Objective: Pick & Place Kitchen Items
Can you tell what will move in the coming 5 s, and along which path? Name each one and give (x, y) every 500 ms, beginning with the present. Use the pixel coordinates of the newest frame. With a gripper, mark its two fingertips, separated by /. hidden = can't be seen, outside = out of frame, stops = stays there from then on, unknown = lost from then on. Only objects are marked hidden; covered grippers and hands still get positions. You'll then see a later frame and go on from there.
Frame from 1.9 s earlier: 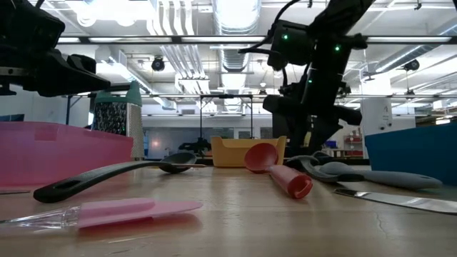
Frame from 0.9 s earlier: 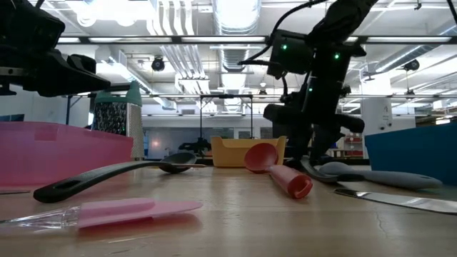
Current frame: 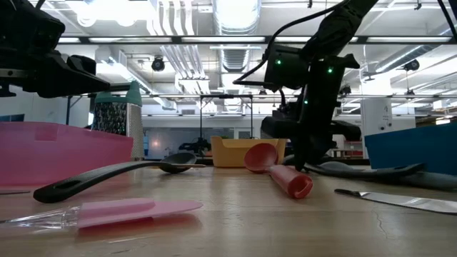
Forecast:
black plastic spatula: (347, 171) (347, 171) (350, 155) (343, 121) (311, 71) (295, 51) (284, 39) (263, 29) (253, 29) stops
robot's left gripper: (108, 87)/(107, 88) (108, 87)/(107, 88) (108, 87)/(107, 88) (108, 89)/(106, 89) (108, 90)/(106, 90) (108, 91)/(106, 91) (109, 67)/(107, 67) (103, 28)/(98, 26) outside outside outside
robot's right gripper: (301, 171)/(305, 171) (301, 171)/(305, 171) (298, 152)/(303, 152) (291, 108)/(295, 109) (258, 40)/(261, 43) outside outside outside outside stops

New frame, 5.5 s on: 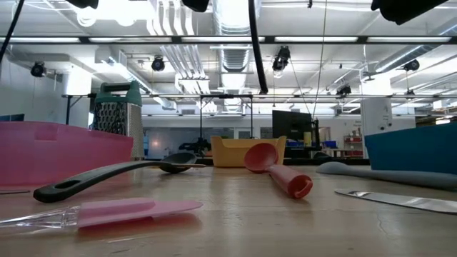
black plastic spatula: (253, 29) (255, 29) (247, 30) (182, 20) (89, 20) (68, 35) (50, 61) (42, 93) (23, 120) (29, 123) hidden
robot's left gripper: outside outside outside outside (138, 7)/outside (47, 50)/(48, 47) outside outside outside outside outside
robot's right gripper: outside outside outside outside (240, 8)/(243, 17) (245, 26)/(246, 31) (245, 27)/(246, 31) (245, 28)/(247, 34) stops

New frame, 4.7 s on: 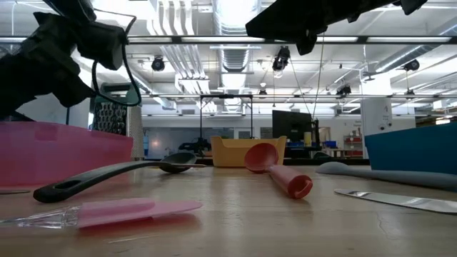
robot's left gripper: outside outside outside outside (1, 103)/(11, 97) (65, 77)/(75, 69) (104, 63)/(112, 57) (152, 59)/(158, 57) (180, 68)/(182, 70) (165, 33)/(170, 36) (150, 17)/(156, 19)
robot's right gripper: (246, 30)/(247, 34) (246, 30)/(247, 36) (245, 29)/(248, 37) (246, 30)/(247, 36) (246, 32)/(247, 35) (246, 32)/(248, 37) (247, 34)/(249, 41) (254, 52)/(256, 59) (257, 56)/(258, 63) (241, 73)/(242, 75) (222, 101)/(224, 100)

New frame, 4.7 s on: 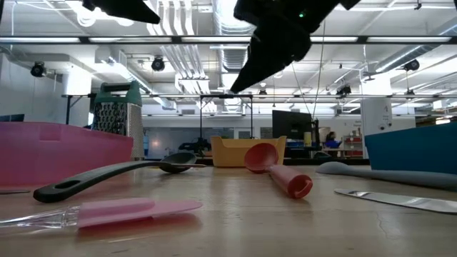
thin red chopstick: (183, 166) (183, 166) (183, 166) (193, 166) (194, 165) (183, 140) (241, 125) (316, 114) (391, 103) hidden hidden
black serving spoon: (116, 171) (116, 171) (116, 171) (117, 171) (126, 169) (129, 168) stops
robot's right gripper: (232, 91)/(232, 91) (216, 126)/(218, 124) (199, 162)/(202, 158) (203, 171)/(206, 169) (205, 171)/(206, 170) (199, 148)/(200, 148) (256, 76)/(257, 76) (338, 54)/(339, 55) (408, 99)/(410, 99) outside outside

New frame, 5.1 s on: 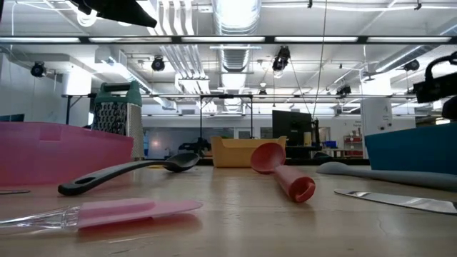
robot's left gripper: (149, 22)/(155, 23) (149, 22)/(155, 23) (149, 23)/(155, 24) (152, 31)/(151, 21) (81, 76)/(78, 65) (3, 103)/outside outside outside outside outside outside
robot's right gripper: outside outside (448, 145)/(454, 141) (391, 78)/(393, 81) (376, 54)/(377, 58) (379, 57)/(380, 60) (380, 60)/(381, 63) stops

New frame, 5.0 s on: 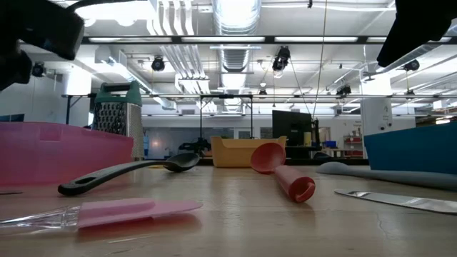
blue spatula with clear handle: hidden hidden hidden hidden (7, 173) (8, 158) (10, 133) (20, 95) (108, 71) (199, 68) (217, 82)
thin metal utensil: (6, 193) (6, 193) (6, 193) (9, 191) (12, 191) (15, 192) stops
robot's left gripper: outside outside outside outside outside outside outside (14, 108)/(11, 106) (112, 75)/(112, 73) (229, 66)/(230, 65) (233, 69)/(234, 69)
robot's right gripper: (379, 63)/(380, 66) (381, 67)/(381, 69) (380, 66)/(381, 69) (379, 65)/(381, 70) (380, 68)/(381, 71) (380, 69)/(380, 71) (380, 69)/(380, 71) (380, 70)/(381, 73) (383, 75)/(384, 78) (383, 75)/(384, 79) (381, 81)/(382, 82)

